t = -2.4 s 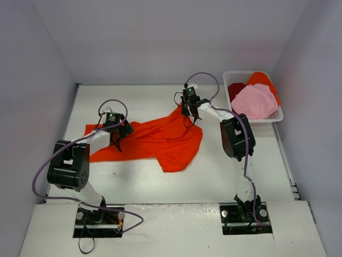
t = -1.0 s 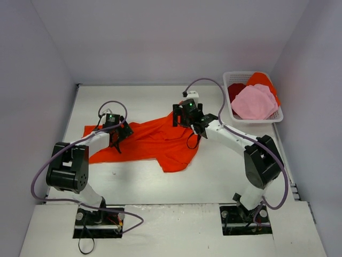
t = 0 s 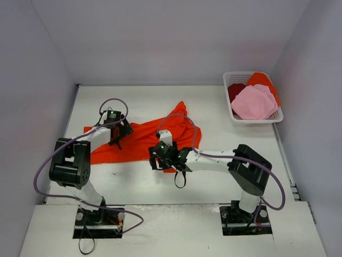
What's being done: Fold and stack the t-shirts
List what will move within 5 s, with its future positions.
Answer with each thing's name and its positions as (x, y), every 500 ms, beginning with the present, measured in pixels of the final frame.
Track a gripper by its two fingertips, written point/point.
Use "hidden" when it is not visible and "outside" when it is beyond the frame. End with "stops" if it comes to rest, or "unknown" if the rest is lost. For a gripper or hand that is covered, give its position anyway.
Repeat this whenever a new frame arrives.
robot's left gripper: (117, 139)/(129, 132) (117, 139)/(129, 132) (113, 143)/(125, 135) (107, 149)/(120, 141) (103, 157)/(115, 148) (100, 163)/(111, 153) (99, 163)/(111, 153) (100, 166)/(112, 156) (101, 163)/(111, 153) (106, 159)/(108, 158) (107, 160)/(107, 160)
robot's right gripper: (154, 163)/(168, 159) (158, 168)/(172, 164) (164, 171)/(177, 167) (165, 173)/(177, 169) (163, 173)/(175, 170) stops

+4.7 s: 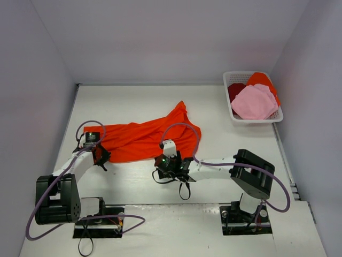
orange t-shirt: (149, 141) (149, 141) (149, 140) (149, 138) (148, 134) (146, 132) (146, 131) (145, 129) (145, 126) stops
robot's left gripper: (107, 159)/(107, 159) (107, 160)/(107, 160) (106, 160)/(106, 160) (104, 151)/(104, 151) (101, 141)/(101, 141) (103, 137)/(103, 137) (104, 132)/(104, 132) (105, 125)/(105, 125) (106, 123)/(106, 123) (105, 118)/(105, 118) (100, 126)/(110, 118)
robot's right gripper: (163, 172)/(173, 169) (166, 170)/(170, 169) (168, 170)/(168, 170) (168, 163)/(168, 163) (171, 144)/(171, 144) (176, 129)/(176, 129) (176, 127)/(176, 127) (178, 120)/(178, 120) (177, 116)/(177, 116) (175, 109)/(175, 109) (170, 114)/(185, 111)

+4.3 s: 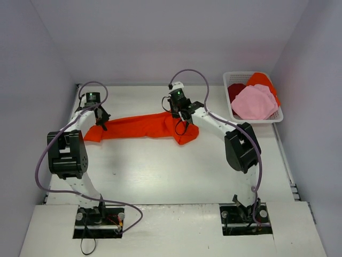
robot's left gripper: (105, 120)/(105, 120) (104, 122)/(108, 119) (99, 125)/(110, 116) (110, 119)/(122, 111) (114, 128)/(125, 120) (114, 131)/(125, 122) (109, 130)/(120, 122) (102, 127)/(113, 120) (100, 125)/(111, 118) (88, 127)/(99, 119) (88, 126)/(99, 118)
robot's right gripper: (176, 112)/(176, 112) (175, 112)/(177, 112) (167, 116)/(183, 111) (154, 124)/(171, 118) (155, 130)/(171, 125) (162, 132)/(177, 129) (163, 135)/(179, 132) (167, 139)/(182, 136) (169, 142)/(184, 139) stops

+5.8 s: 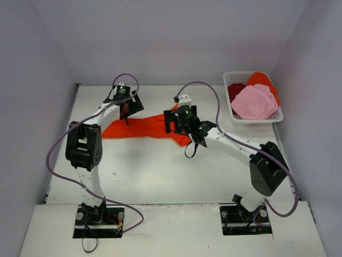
orange t-shirt: (145, 126) (145, 126) (145, 126) (145, 129) (144, 130) (144, 130) (144, 130) (143, 131) (143, 131) (142, 133) (142, 135)
robot's left gripper: (130, 115)/(141, 109) (137, 118)/(148, 112) (136, 119)/(147, 114) (130, 129)/(142, 123) (125, 135)/(137, 130) (121, 139)/(134, 133) (116, 144)/(129, 138) (101, 145)/(114, 137) (104, 153)/(117, 146) (106, 158)/(119, 151) (111, 162)/(124, 155)
robot's right gripper: (167, 125)/(184, 122) (169, 129)/(186, 126) (168, 132)/(184, 129) (170, 128)/(185, 127) (167, 121)/(182, 120) (165, 116)/(180, 115) (165, 116)/(179, 114) (166, 118)/(180, 116) (167, 119)/(181, 117) (166, 118)/(180, 116) (163, 116)/(177, 114)

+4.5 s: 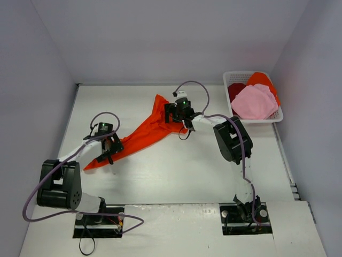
orange t-shirt: (142, 133) (142, 135) (142, 138) (142, 137) (142, 138) (142, 138) (143, 138) (145, 139) (152, 140) (158, 141) (161, 142)
robot's left gripper: (106, 158)/(119, 151) (111, 162)/(124, 155) (118, 165)/(130, 157) (121, 173)/(134, 166) (120, 161)/(133, 154) (108, 166)/(121, 158) (106, 170)/(119, 163) (112, 173)/(125, 166) (125, 176)/(139, 171) (138, 181)/(152, 176) (153, 184)/(167, 179)
robot's right gripper: (166, 118)/(180, 116) (163, 116)/(177, 114) (161, 113)/(175, 112) (159, 111)/(173, 109) (163, 113)/(176, 110) (165, 115)/(179, 112) (166, 115)/(180, 113) (166, 115)/(180, 113) (167, 112)/(180, 111) (163, 108)/(176, 107) (162, 105)/(175, 104)

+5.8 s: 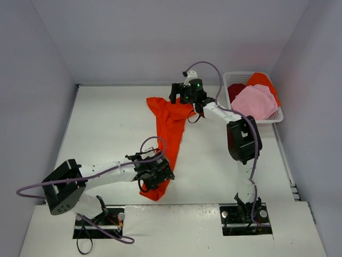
robot's left gripper: (160, 185)/(173, 178) (155, 181)/(168, 174) (150, 177)/(163, 170) (155, 179)/(169, 172) (159, 181)/(173, 175) (164, 190)/(178, 184) (156, 195)/(170, 189) (146, 198)/(160, 191) (160, 187)/(174, 181) (162, 182)/(176, 176) (150, 191)/(163, 185)
robot's right gripper: (170, 97)/(184, 95) (176, 99)/(191, 97) (167, 130)/(182, 126) (164, 141)/(179, 138) (157, 150)/(172, 147) (153, 147)/(168, 144) (154, 147)/(168, 144) (154, 147)/(169, 144) (154, 147)/(169, 144) (158, 148)/(173, 145) (159, 148)/(174, 144)

